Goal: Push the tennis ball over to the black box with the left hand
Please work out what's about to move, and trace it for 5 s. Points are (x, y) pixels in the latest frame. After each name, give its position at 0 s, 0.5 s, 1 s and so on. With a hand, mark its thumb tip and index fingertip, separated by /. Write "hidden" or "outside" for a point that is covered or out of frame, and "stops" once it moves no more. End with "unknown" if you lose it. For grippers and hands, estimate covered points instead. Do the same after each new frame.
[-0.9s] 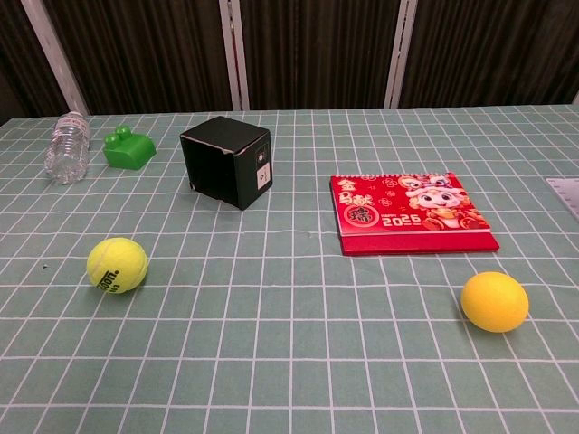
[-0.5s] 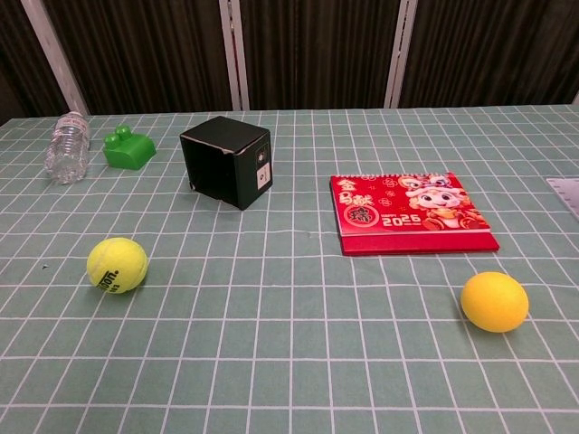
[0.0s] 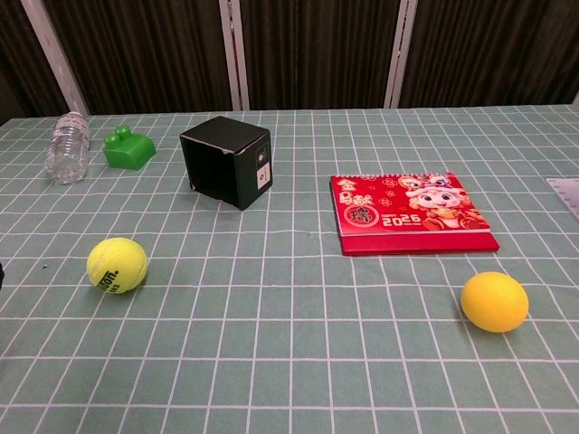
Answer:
yellow tennis ball: (118, 265) (118, 265) (122, 260) (145, 238) (166, 218) (172, 209) (184, 200) (192, 195) (201, 189) (222, 176) (222, 170)
five-fingered robot hand: outside (22, 354)/(11, 342) (73, 333)/(67, 321) (110, 307)/(108, 294) (135, 274)/(135, 261) (138, 256)/(141, 242) (155, 245)/(161, 230) (158, 239)/(172, 218) (157, 238)/(179, 212) (173, 239)/(213, 191) (172, 241)/(212, 182)

